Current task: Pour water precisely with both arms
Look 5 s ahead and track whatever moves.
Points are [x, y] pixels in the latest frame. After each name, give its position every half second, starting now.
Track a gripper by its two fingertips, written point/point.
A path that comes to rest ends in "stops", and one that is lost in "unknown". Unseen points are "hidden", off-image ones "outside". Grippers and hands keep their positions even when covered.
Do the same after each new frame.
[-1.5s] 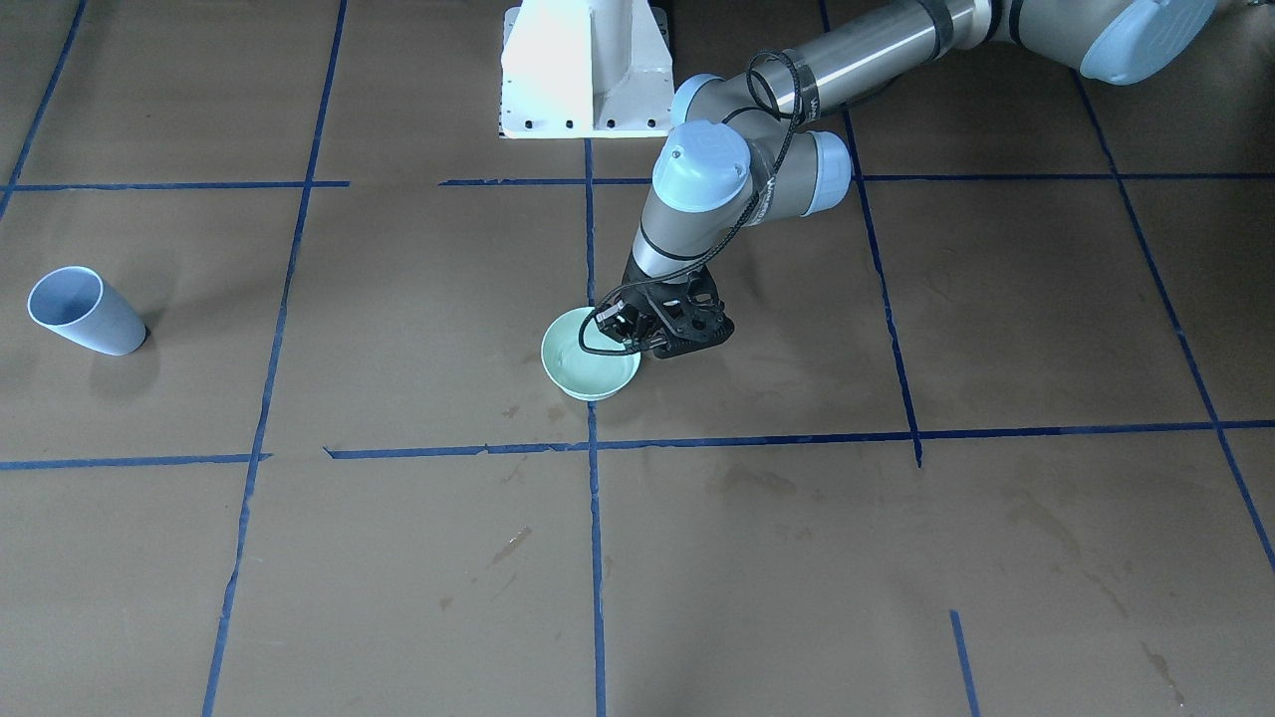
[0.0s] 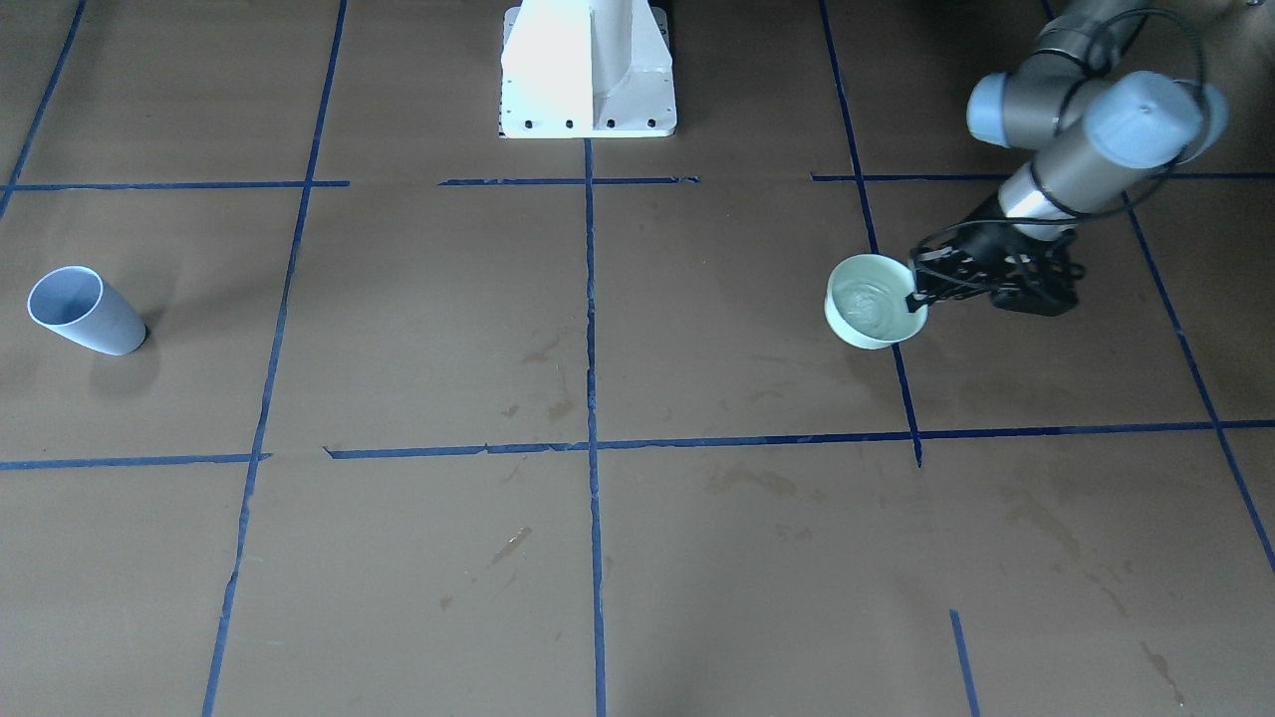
pale green bowl: [875, 301] [961, 295] [1023, 291] [1033, 292] [1044, 293] stops
robot's left gripper: [893, 310]/[892, 310] [1036, 303]/[1035, 302] [1068, 303]/[1066, 303] [1076, 303]/[1074, 303] [1088, 305]/[1067, 300] [1188, 300]/[1132, 285] [1273, 282]/[1211, 268] outside outside outside outside

